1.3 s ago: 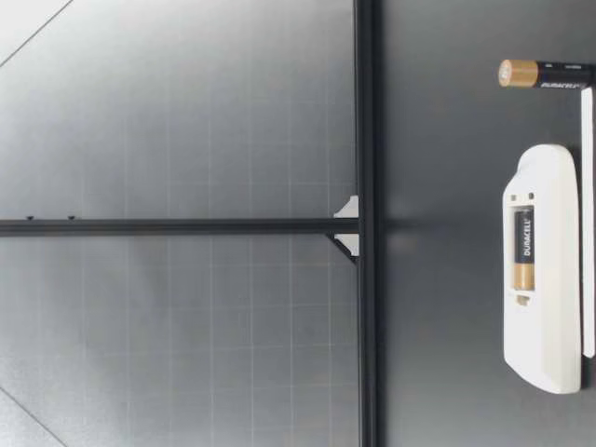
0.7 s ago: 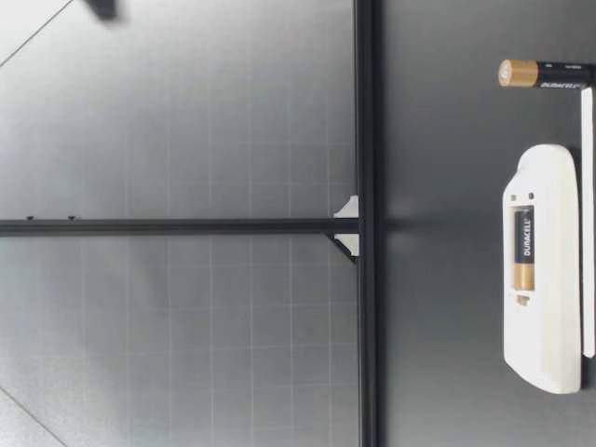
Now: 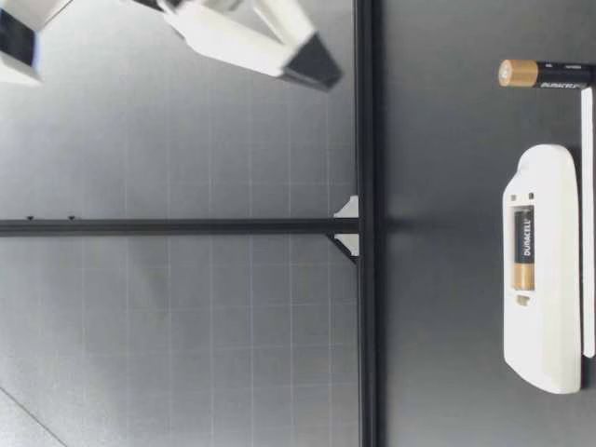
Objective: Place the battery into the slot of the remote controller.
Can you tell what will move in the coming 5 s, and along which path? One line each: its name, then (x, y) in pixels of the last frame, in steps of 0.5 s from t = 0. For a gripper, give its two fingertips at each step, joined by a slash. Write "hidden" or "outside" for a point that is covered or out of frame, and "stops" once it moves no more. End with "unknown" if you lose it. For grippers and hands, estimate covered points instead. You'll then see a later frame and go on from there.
black and copper Duracell battery: (548, 75) (548, 75) (548, 75) (548, 75) (548, 76) (504, 125) (457, 195) (477, 214) (498, 216) (511, 223) (519, 235)
robot's left gripper: outside outside outside outside outside outside (390, 420)/(390, 420) (499, 377)/(499, 377) (519, 372)/(519, 372) (526, 373)/(526, 373) (526, 373)/(527, 373)
robot's right gripper: (325, 80)/(320, 86) (444, 77)/(412, 92) (513, 72)/(470, 87) (527, 70)/(487, 84) (523, 75)/(505, 81) (490, 97)/(479, 101) (412, 183)/(405, 182) (456, 198)/(447, 197) (480, 195)/(470, 194) (505, 207)/(494, 206) (517, 208)/(505, 207)

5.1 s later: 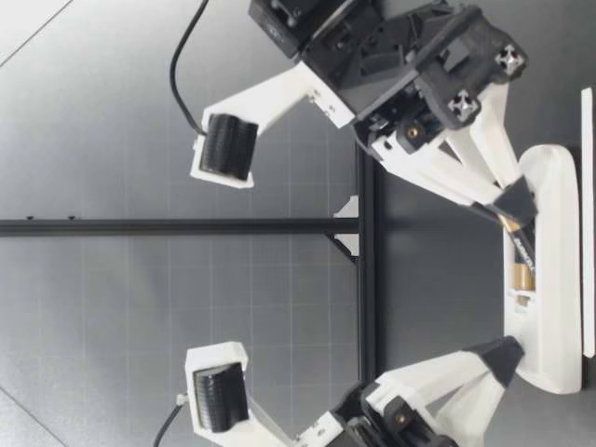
black and copper Duracell battery: (521, 238) (526, 238) (526, 238) (526, 238) (528, 242) (530, 245) stops
robot's left gripper: (528, 374)/(528, 374) (528, 374)/(528, 374) (527, 374)/(527, 374) (528, 374)/(528, 374) (528, 374)/(528, 374) (529, 377)/(529, 377) (485, 307)/(485, 307) (529, 256)/(529, 256) (530, 257)/(530, 257) (355, 295)/(355, 295) (294, 329)/(294, 329)
robot's right gripper: (518, 213)/(504, 212) (481, 236)/(453, 224) (418, 185)/(443, 163) (458, 178)/(461, 175) (492, 193)/(495, 190) (517, 201)/(519, 198) (432, 159)/(433, 156) (435, 138)/(436, 135) (418, 147)/(419, 144) (315, 163)/(315, 163) (291, 168)/(291, 168)

